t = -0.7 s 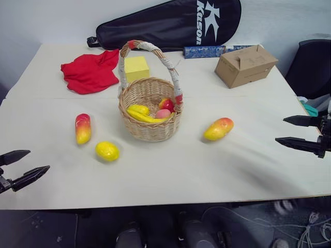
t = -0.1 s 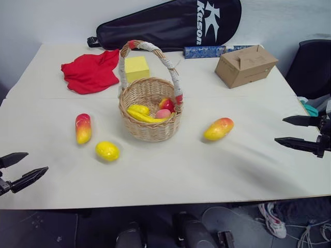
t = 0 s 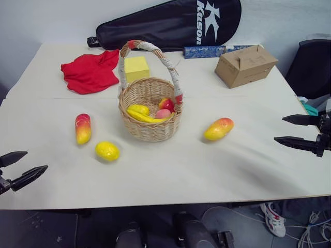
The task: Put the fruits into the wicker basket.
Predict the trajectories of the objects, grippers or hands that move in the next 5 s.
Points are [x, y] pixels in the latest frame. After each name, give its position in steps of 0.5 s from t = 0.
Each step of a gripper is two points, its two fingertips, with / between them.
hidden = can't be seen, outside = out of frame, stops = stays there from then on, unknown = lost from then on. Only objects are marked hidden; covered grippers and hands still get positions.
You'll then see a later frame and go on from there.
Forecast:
small red-yellow mango: [83, 129] [85, 128] [87, 127] [103, 119] [131, 107] [150, 103] [154, 106] stops
yellow lemon: [108, 151] [109, 150] [110, 149] [111, 149] [113, 148] [111, 149] [110, 149] [113, 149] [120, 146] [137, 120] [155, 92]
wicker basket: [151, 101] [152, 101] [154, 101] [156, 101] stops
left gripper: [28, 152]/[48, 165] [53, 138]/[71, 147] [78, 123]/[94, 129] [102, 114]/[117, 121] [129, 102]/[140, 114] [142, 93]/[151, 109] [121, 122]/[122, 144] [111, 142]/[108, 164] [118, 139]/[117, 158] [131, 117]/[136, 134] [140, 94]/[146, 111]
right gripper: [282, 119]/[274, 138] [255, 107]/[251, 136] [229, 96]/[228, 134] [225, 94]/[223, 132] [229, 95]/[225, 130] [231, 96]/[224, 129] [225, 96]/[218, 130] [219, 95]/[212, 128] [217, 95]/[210, 128] [219, 95]/[211, 128] [227, 98]/[217, 129]

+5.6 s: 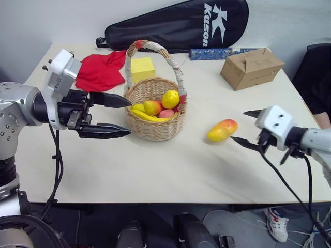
small red-yellow mango: [154, 107] [148, 108] [144, 108] hidden hidden hidden hidden hidden hidden hidden hidden
yellow lemon: [171, 99] [165, 99] [161, 98] [164, 97] hidden hidden [159, 95] [157, 95] [193, 98] [230, 102] [253, 105]
large yellow-orange mango: [222, 130] [218, 131] [211, 133] [161, 104] [127, 89] [130, 94] [131, 106] [129, 106] [168, 101] [206, 95] [230, 93]
wicker basket: [156, 101] [149, 101] [145, 101] [148, 99] [140, 97] [139, 97] [142, 98] [140, 98] [180, 98] [220, 98] [245, 100]
left gripper: [132, 104]/[131, 132] [137, 107]/[137, 137] [122, 106]/[124, 135] [99, 96]/[105, 123] [94, 93]/[102, 120] [99, 93]/[108, 120] [108, 92]/[115, 118] [117, 84]/[124, 110] [129, 80]/[135, 106] [141, 77]/[146, 102] [149, 74]/[154, 98]
right gripper: [243, 113]/[230, 136] [225, 119]/[222, 139] [215, 122]/[212, 143] [167, 101]/[162, 124] [139, 90]/[128, 105] [141, 85]/[128, 106] [183, 96]/[172, 114] [178, 82]/[161, 91] [217, 87]/[204, 94] [256, 92]/[247, 97] [281, 97]/[273, 100]

